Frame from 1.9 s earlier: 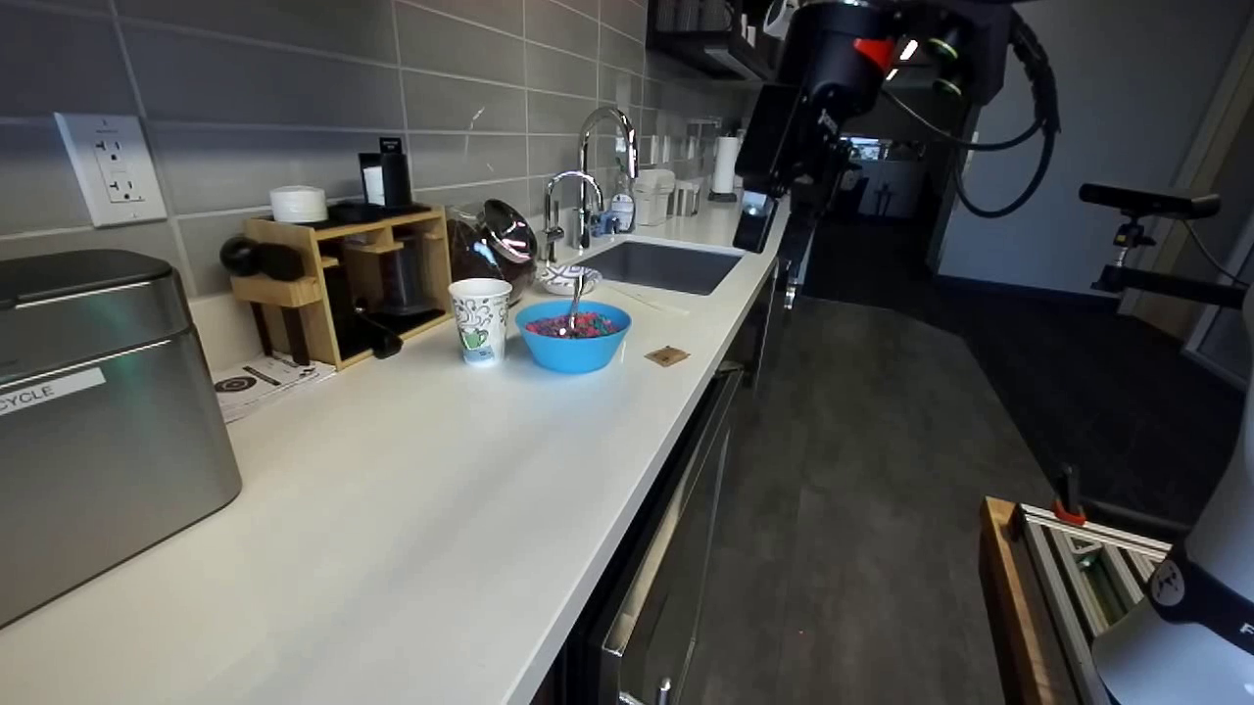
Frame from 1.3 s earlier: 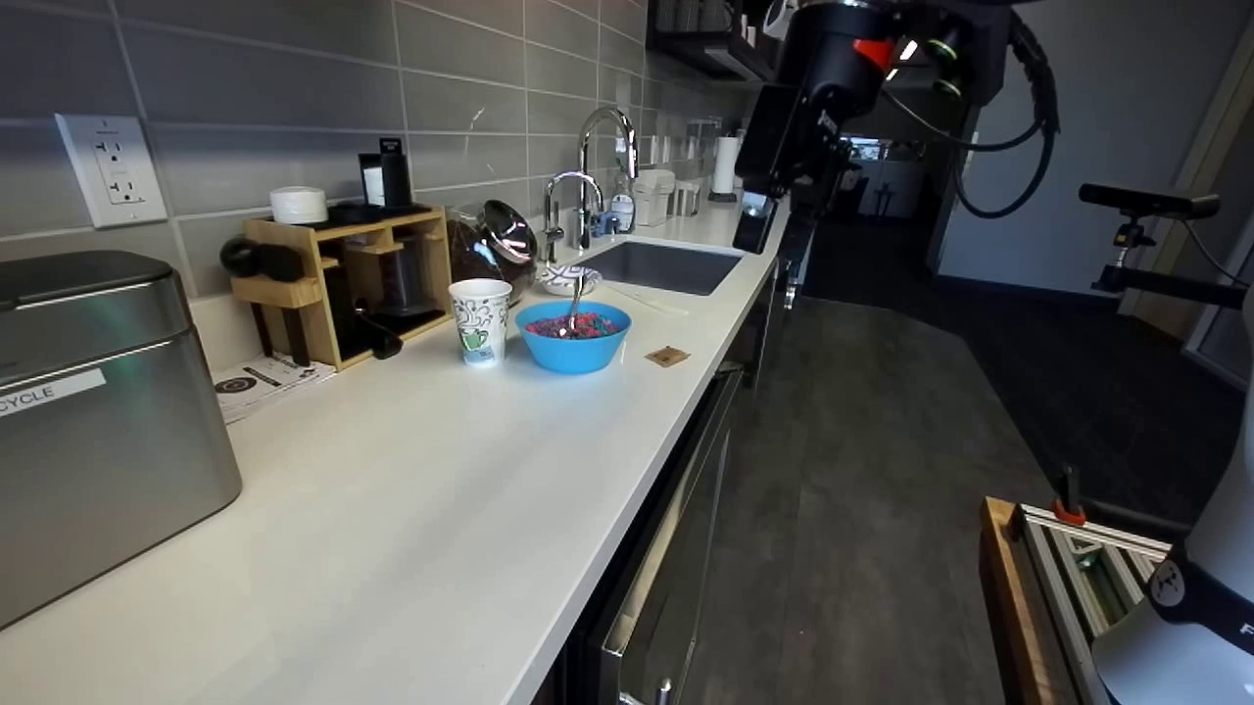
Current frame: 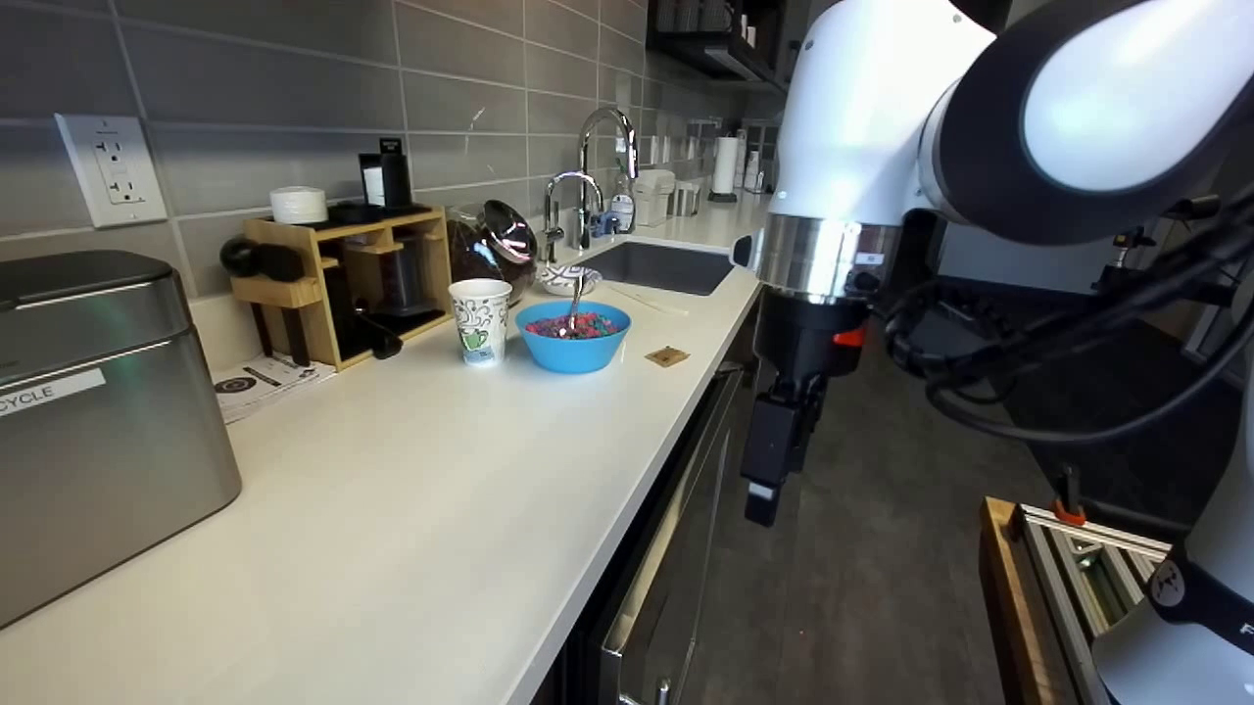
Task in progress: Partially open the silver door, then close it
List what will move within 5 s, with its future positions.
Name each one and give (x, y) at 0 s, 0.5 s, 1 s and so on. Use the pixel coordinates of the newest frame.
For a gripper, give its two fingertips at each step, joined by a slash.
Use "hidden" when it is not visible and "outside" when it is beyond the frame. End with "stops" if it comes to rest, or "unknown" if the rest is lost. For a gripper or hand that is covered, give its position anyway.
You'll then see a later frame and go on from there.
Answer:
gripper: (787, 468)/(761, 517) (757, 497)/(727, 551) (792, 559)/(734, 616) (801, 619)/(730, 682) (802, 626)/(724, 681) (773, 646)/(684, 681) (730, 662)/(638, 686) (684, 693)/(631, 703) outside stops

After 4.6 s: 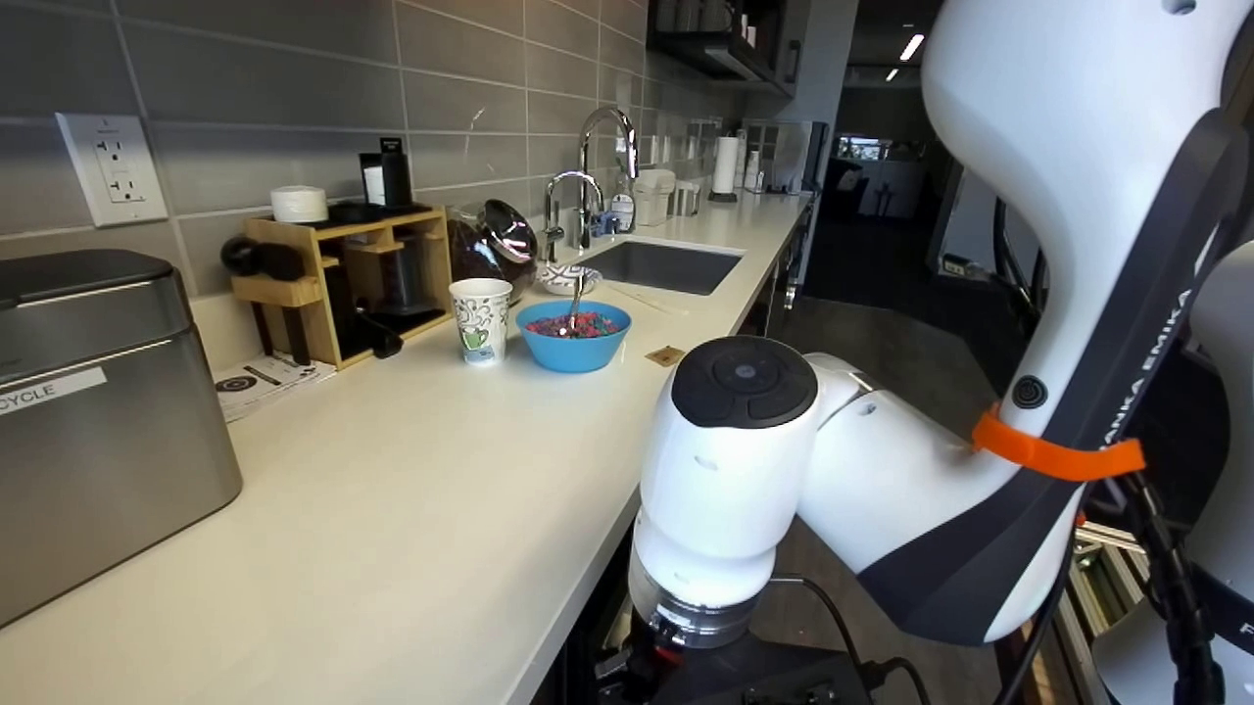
silver door: (676, 542) (681, 542) (728, 543) (739, 544) (739, 544) (739, 544) (739, 544) (740, 544) (747, 549) (757, 554) (764, 558)
gripper: (666, 703)/outside (670, 703)/outside outside outside outside outside outside outside outside outside outside

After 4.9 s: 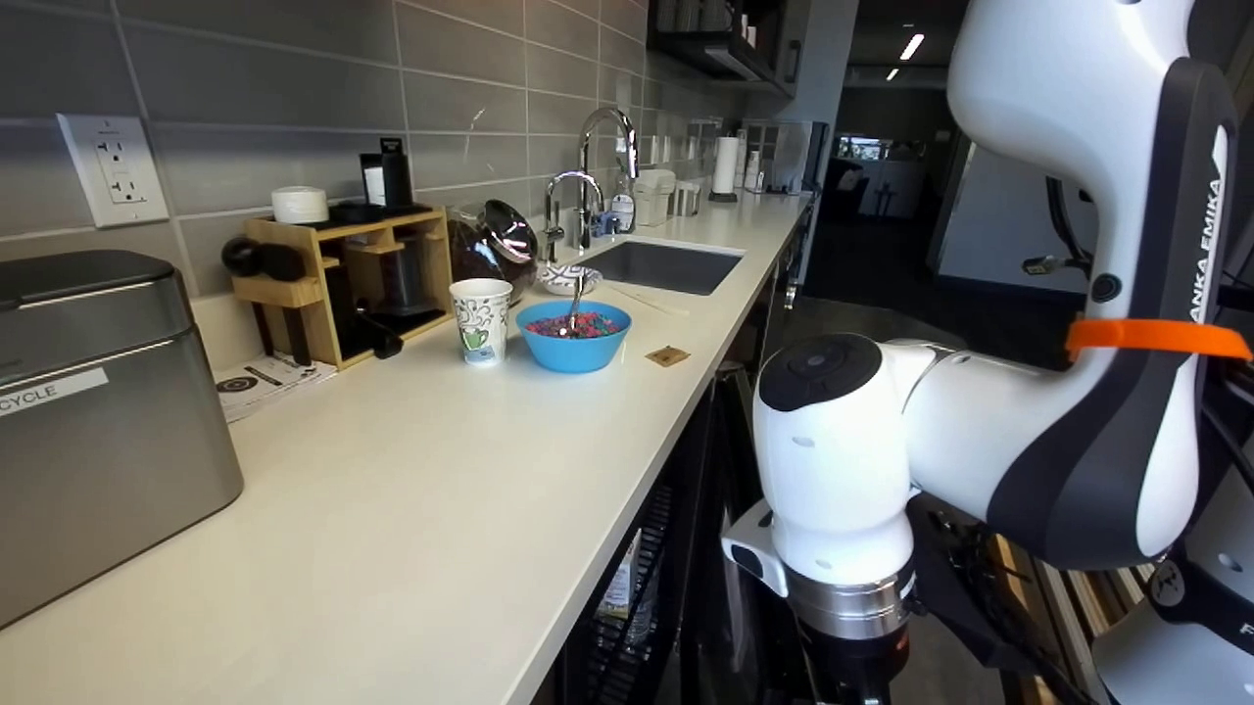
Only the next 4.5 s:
silver door: (764, 558) (766, 558) (768, 558) (768, 558) (768, 558) (757, 555) (740, 550) (705, 546) (676, 542) (676, 542)
gripper: outside outside outside outside outside outside outside outside (661, 703)/outside (653, 675)/outside

